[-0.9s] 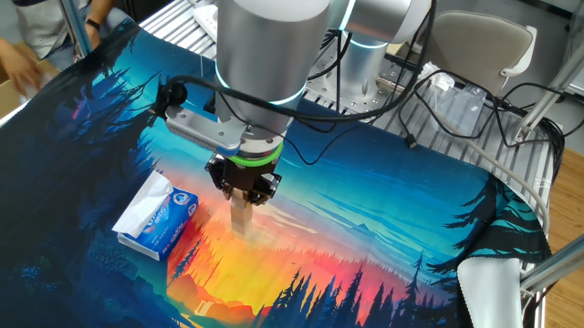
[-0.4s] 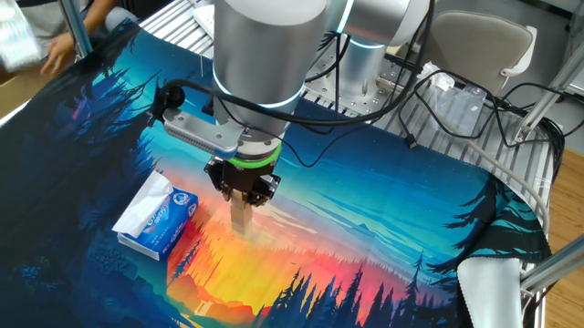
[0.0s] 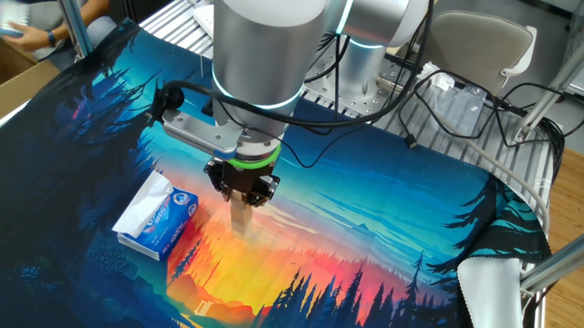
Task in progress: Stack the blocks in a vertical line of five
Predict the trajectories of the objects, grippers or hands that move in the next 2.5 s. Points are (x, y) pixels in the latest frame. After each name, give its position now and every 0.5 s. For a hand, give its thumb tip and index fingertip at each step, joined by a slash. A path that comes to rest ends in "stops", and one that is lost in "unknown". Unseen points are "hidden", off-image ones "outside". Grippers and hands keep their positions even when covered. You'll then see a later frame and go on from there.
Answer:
human hand on the right: (9, 24)/(2, 37) (8, 45)/(5, 55) (11, 52)/(8, 61) (16, 58)/(15, 70) (26, 63)/(24, 76) (29, 65)/(27, 77)

